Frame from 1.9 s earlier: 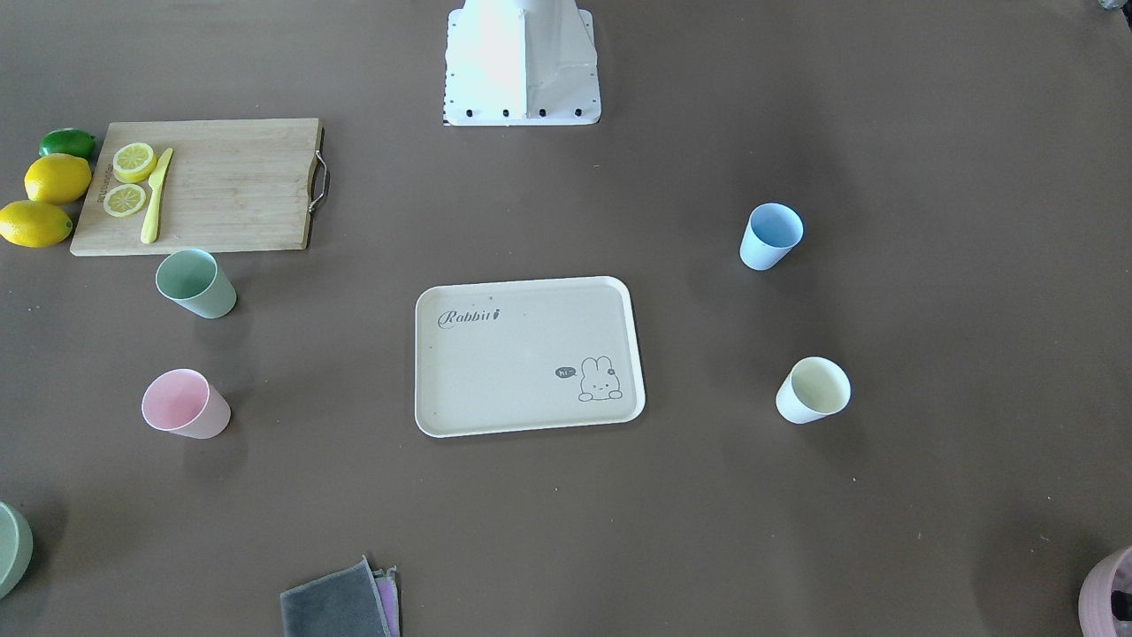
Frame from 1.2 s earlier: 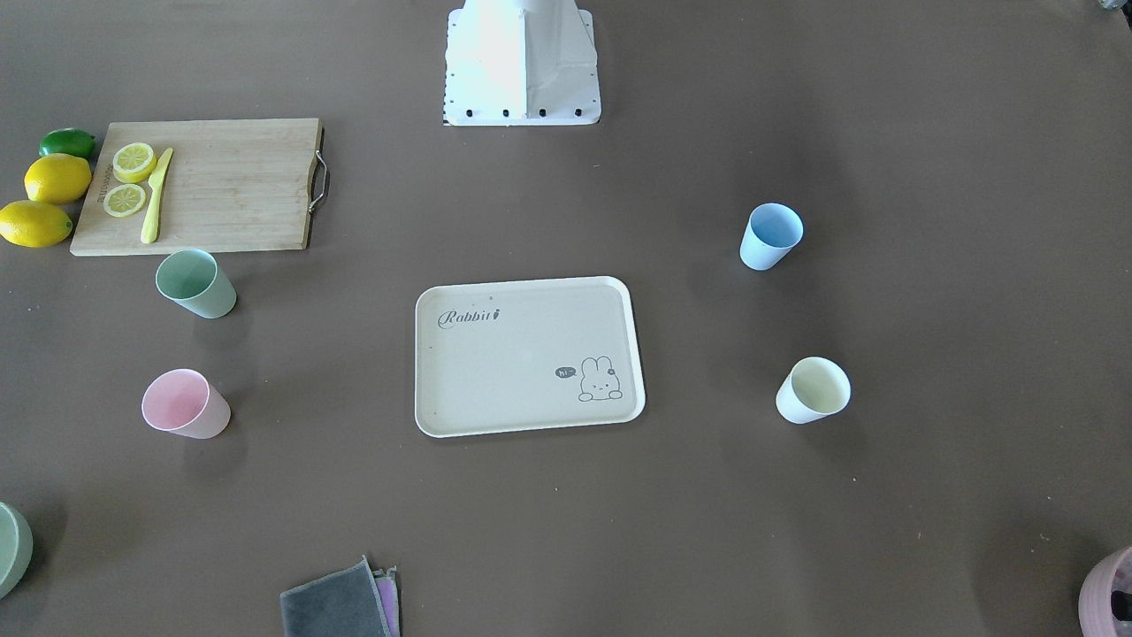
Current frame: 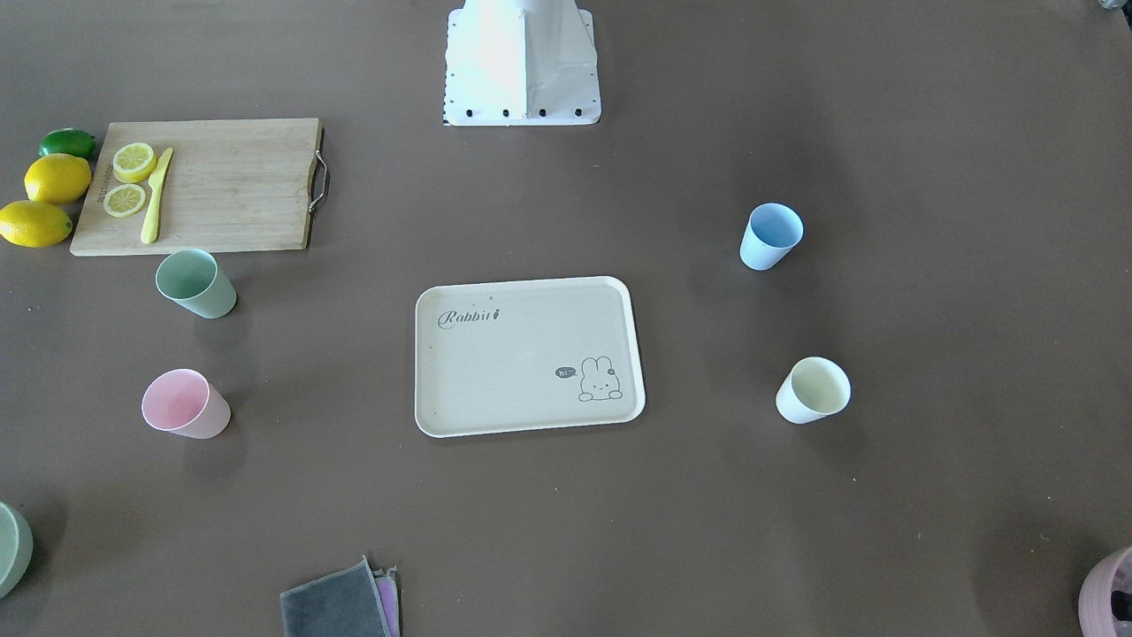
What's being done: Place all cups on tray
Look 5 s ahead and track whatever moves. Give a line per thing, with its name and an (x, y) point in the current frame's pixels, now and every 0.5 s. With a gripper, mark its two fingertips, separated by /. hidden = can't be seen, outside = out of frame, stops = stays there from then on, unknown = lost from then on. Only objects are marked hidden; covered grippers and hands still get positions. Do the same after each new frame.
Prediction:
robot's left gripper: outside outside outside outside outside outside outside/(1094, 239) (1094, 263)/(1029, 255) (947, 242)/(889, 241) (847, 224)/(793, 223) (832, 226)/(778, 226)
robot's right gripper: outside outside outside outside outside outside outside outside (55, 270)/outside (128, 275)/(65, 270) (150, 269)/(88, 266)

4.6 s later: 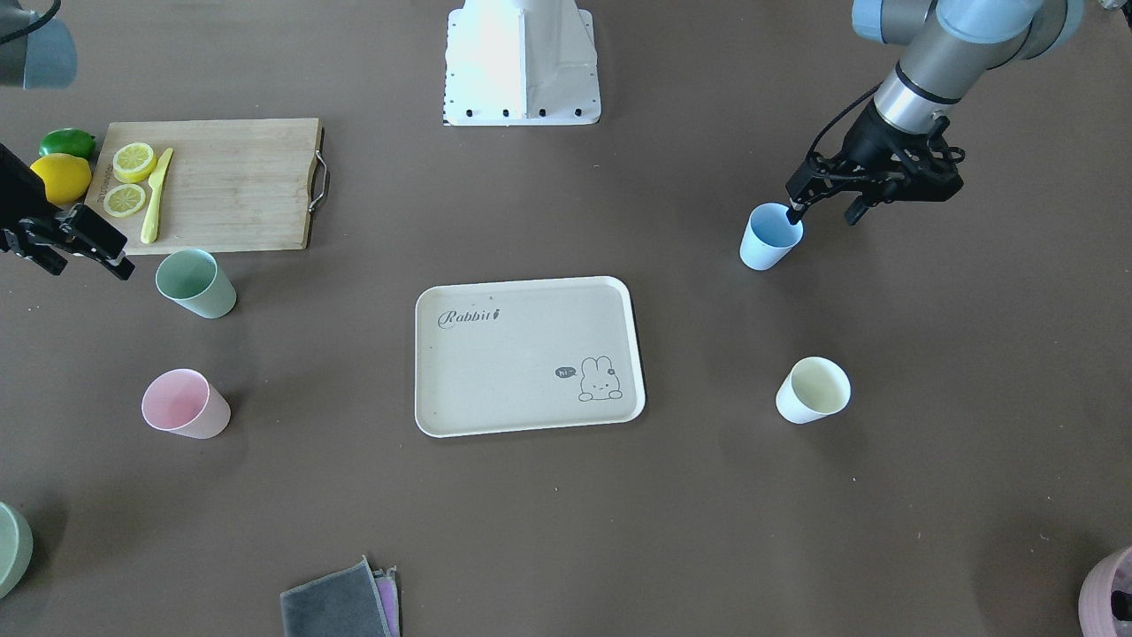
blue cup: (771, 235) (771, 235) (771, 235) (763, 237) (737, 242) (709, 246) (669, 243) (629, 240) (598, 246) (579, 264) (576, 276)
robot's left gripper: (839, 225)/(785, 224) (832, 227)/(779, 227) (815, 232)/(769, 232) (804, 240)/(775, 239) (792, 237)/(791, 237) (732, 246)/(731, 246) (671, 242)/(670, 242) (641, 237)/(640, 237) (613, 248)/(612, 249) (601, 264)/(600, 265) (598, 271)/(597, 272)
robot's right gripper: (136, 273)/(74, 270) (150, 269)/(88, 266) (149, 270)/(87, 267) (148, 272)/(86, 268) (149, 272)/(87, 269) (169, 284)/(104, 280) (177, 283)/(114, 279) (196, 273)/(134, 269) (203, 273)/(144, 271) (200, 276)/(170, 274) (195, 269)/(193, 269)

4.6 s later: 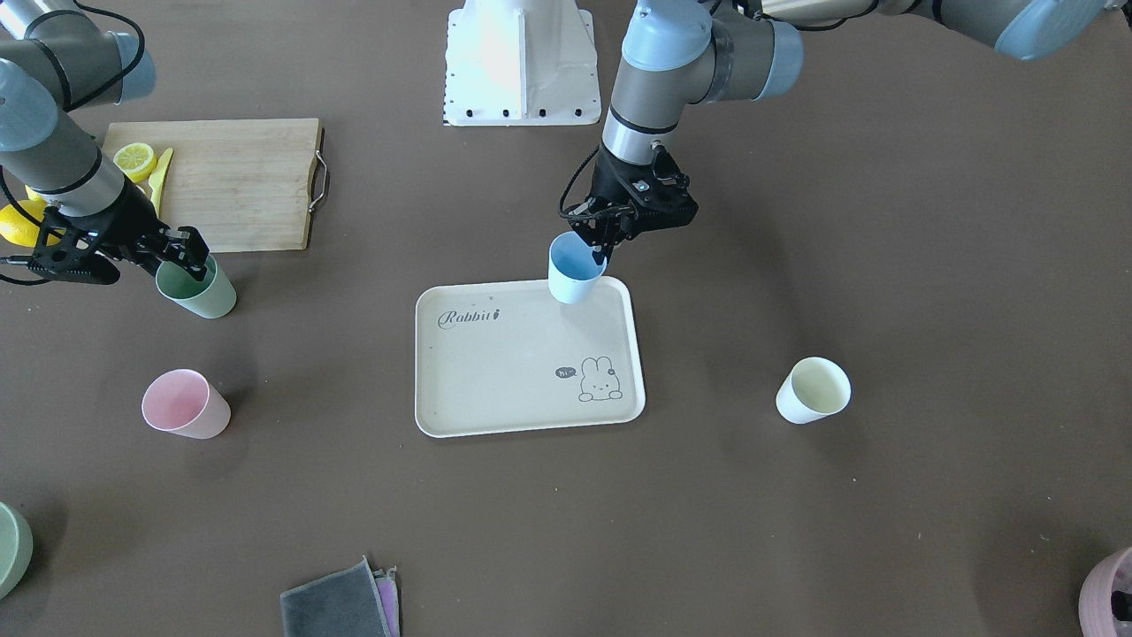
blue cup: (575, 267) (576, 278) (578, 290) (580, 302) (582, 315) stops
green cup: (196, 283) (206, 271) (225, 265) (260, 268) (294, 271) (344, 275) (416, 283) (470, 289) (468, 292) (463, 301) (456, 316)
robot's left gripper: (600, 266)/(599, 266) (599, 274)/(598, 274) (609, 286)/(608, 286) (615, 304)/(614, 304) (619, 315)/(603, 318) (691, 307)/(626, 308) (803, 325)/(734, 323) (898, 335)/(828, 332) (905, 366)/(837, 363) (906, 374)/(839, 372) (900, 388)/(836, 388)
robot's right gripper: (197, 276)/(177, 274) (196, 267)/(194, 267) (197, 267)/(195, 267) (210, 271)/(208, 271) (251, 277)/(248, 277) (355, 276)/(352, 276) (438, 289)/(436, 289) (453, 289)/(451, 289) (452, 291)/(450, 291) (447, 299)/(445, 299) (450, 311)/(428, 309)

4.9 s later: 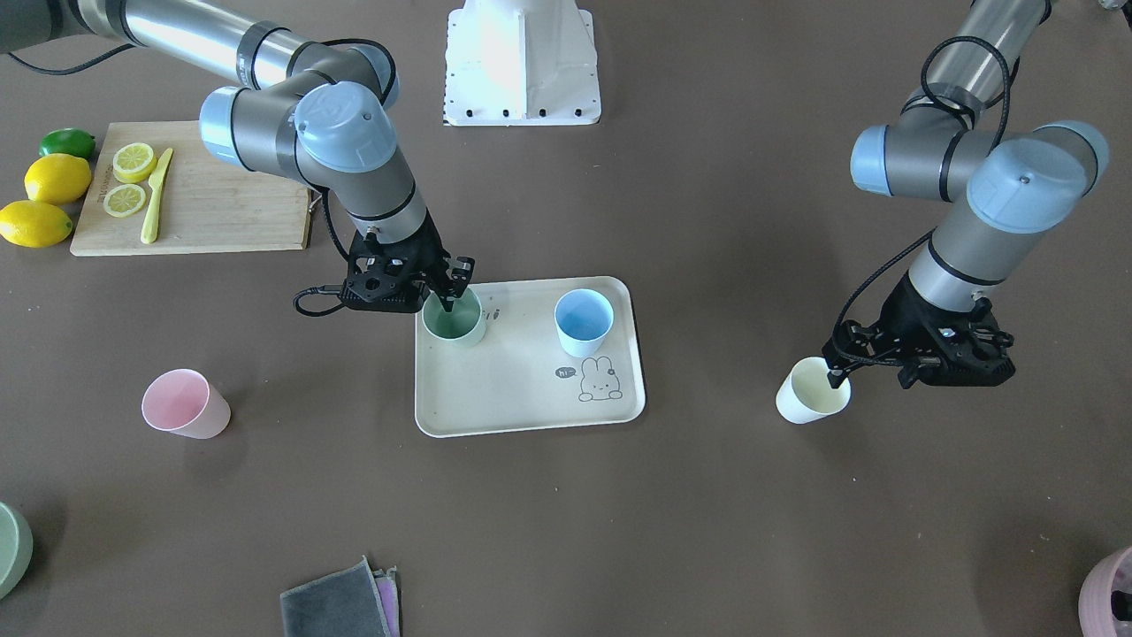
cream cup: (814, 389) (814, 389) (814, 389) (822, 391) (803, 398) (739, 391) (658, 374) (577, 358) (589, 377) (596, 389) (591, 387)
robot's left gripper: (900, 384)/(835, 383) (897, 391)/(834, 391) (869, 383)/(816, 384) (837, 390)/(834, 390) (834, 403)/(832, 403) (710, 393)/(708, 393) (632, 364)/(631, 364) (601, 354)/(599, 354) (621, 379)/(619, 379) (623, 387)/(619, 388) (652, 384)/(596, 395)
robot's right gripper: (450, 307)/(432, 306) (467, 313)/(405, 309) (459, 317)/(394, 313) (434, 328)/(367, 323) (343, 357)/(272, 355) (238, 392)/(161, 395) (157, 399)/(78, 404) (132, 400)/(53, 405) stops

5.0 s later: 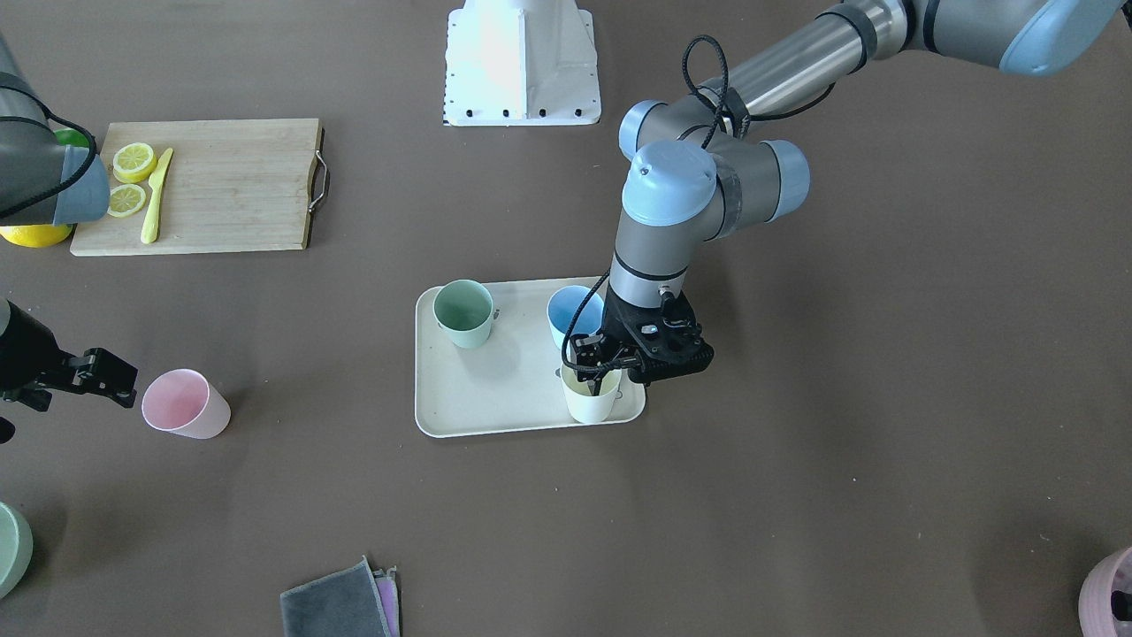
pink cup: (186, 403) (186, 403) (186, 403) (187, 405) (191, 409) (229, 409) (320, 402) (410, 395) (462, 391) stops
robot's left gripper: (652, 384)/(596, 395) (687, 401)/(618, 412) (710, 411)/(639, 420) (732, 410)/(659, 418) (734, 407)/(660, 414) (765, 402)/(692, 406) (868, 405)/(792, 403) (939, 405)/(861, 402) (956, 405)/(877, 402) (978, 402)/(898, 399) (1086, 376)/(1003, 367)
robot's right gripper: (131, 401)/(52, 405) (147, 401)/(71, 405) (171, 397)/(97, 401) (191, 405)/(143, 407) (162, 418)/(159, 418) (218, 420)/(215, 420) (358, 406)/(355, 406) (430, 402)/(427, 402) (447, 394)/(439, 394) (448, 408)/(391, 409) (246, 400)/(167, 410)

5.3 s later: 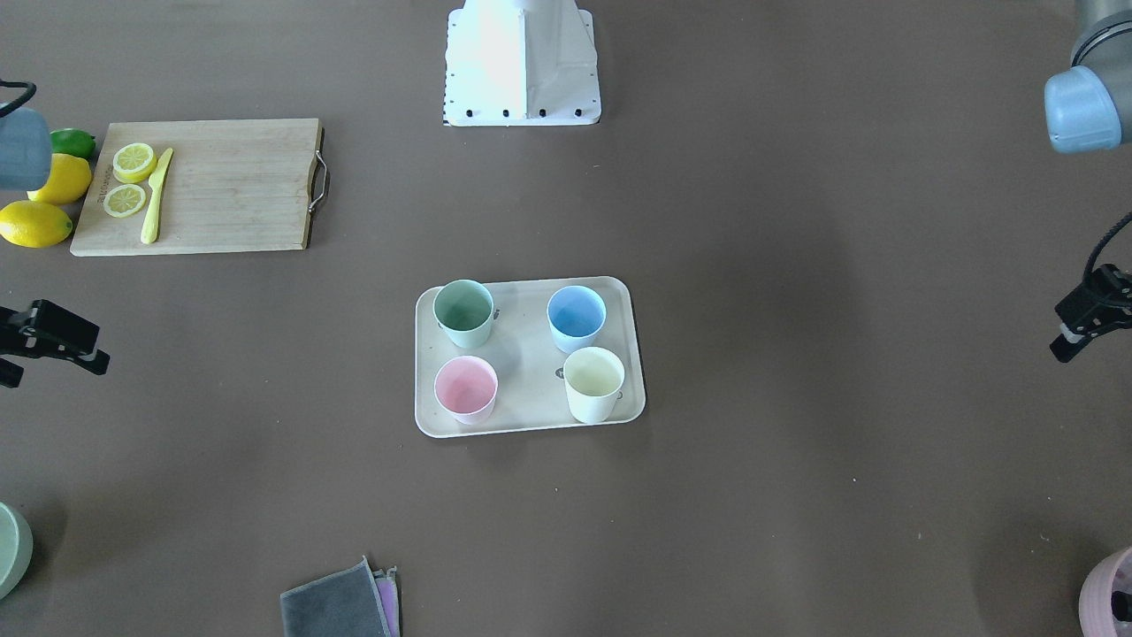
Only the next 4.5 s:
robot's left gripper: outside/(1054, 356) outside/(1108, 333) outside outside stops
robot's right gripper: (110, 369)/(30, 382) outside outside outside outside outside outside outside stops

